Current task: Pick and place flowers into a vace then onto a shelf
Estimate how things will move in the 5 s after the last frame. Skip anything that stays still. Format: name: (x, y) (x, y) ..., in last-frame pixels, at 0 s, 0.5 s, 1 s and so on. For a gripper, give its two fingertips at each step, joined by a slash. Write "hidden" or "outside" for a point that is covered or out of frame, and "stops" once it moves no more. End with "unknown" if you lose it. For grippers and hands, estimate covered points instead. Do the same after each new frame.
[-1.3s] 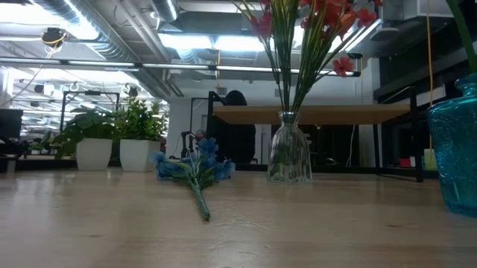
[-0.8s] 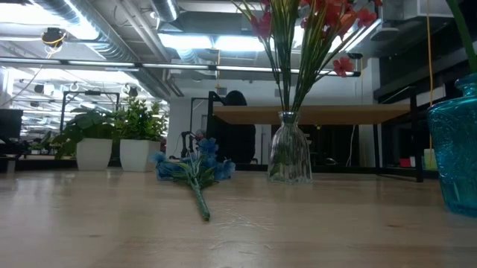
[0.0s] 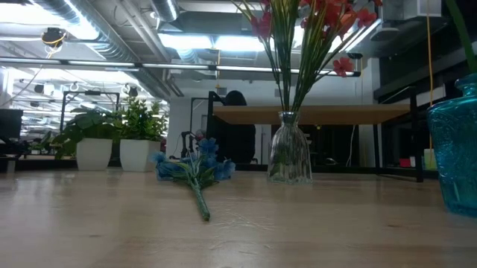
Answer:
thick green flower stem: (464, 36) (459, 36) (454, 36) (450, 36) stops
robot's left gripper: outside outside outside outside outside (234, 74)/(241, 65) (216, 147)/(228, 138) (198, 115)/(209, 109) (193, 124)/(206, 121) (186, 147)/(201, 145) (183, 149)/(199, 147)

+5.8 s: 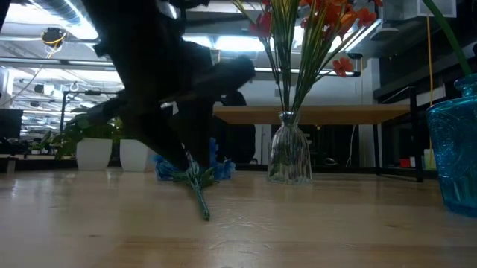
blue artificial flower bunch: (195, 171) (188, 173) (181, 175) (174, 160) (176, 84) (197, 21) hidden hidden hidden hidden hidden
robot's left gripper: (188, 166)/(204, 164) (177, 188)/(194, 189) (143, 202)/(152, 204) (80, 178)/(80, 178) (68, 79)/(68, 79) (84, 14)/(83, 13) outside outside outside outside outside

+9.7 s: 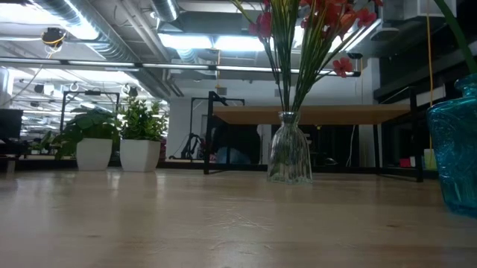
teal embossed glass vase: (459, 147) (459, 147) (459, 147) (459, 147) (459, 147) (460, 147) (464, 144) (467, 140) (471, 136) stops
thick green flower stem: (459, 36) (459, 36) (459, 36) (459, 36) (460, 36) (461, 36) (464, 28) (467, 18) (470, 8) stops

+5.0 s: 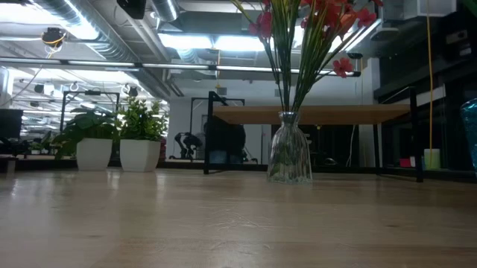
robot's left gripper: outside outside outside outside outside (213, 60)/(213, 55) (220, 98)/(227, 97) (241, 98)/(250, 93) (272, 115)/(281, 113) (276, 117)/(284, 114) (282, 117)/(290, 115)
robot's right gripper: outside outside outside outside outside (443, 59)/(442, 60) (421, 56)/(421, 56) (402, 75)/(402, 75) (392, 88)/(392, 89) stops

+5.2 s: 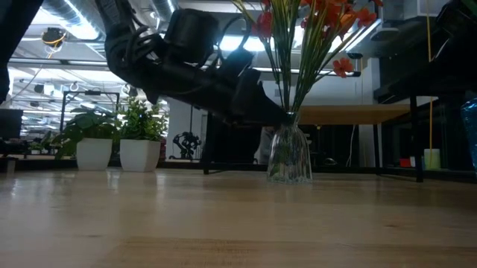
clear ribbed glass vase: (289, 150) (289, 150) (289, 150) (293, 149) (304, 151) (306, 151) (308, 151) (309, 151) (304, 145) (300, 138) (282, 108)
red-orange artificial flower bunch: (304, 48) (306, 49) (306, 49) (317, 49) (321, 47) (322, 47) (324, 47) (326, 48) (324, 44) (321, 40) (295, 27)
robot's left gripper: (281, 121)/(290, 119) (285, 127)/(294, 125) (288, 123)/(295, 121) (292, 123)/(294, 122) (292, 123)/(295, 121) (291, 123)/(298, 119) (303, 120)/(311, 115) (312, 123)/(321, 120) (313, 123)/(319, 121) (313, 122)/(318, 120) (285, 88)/(288, 84)

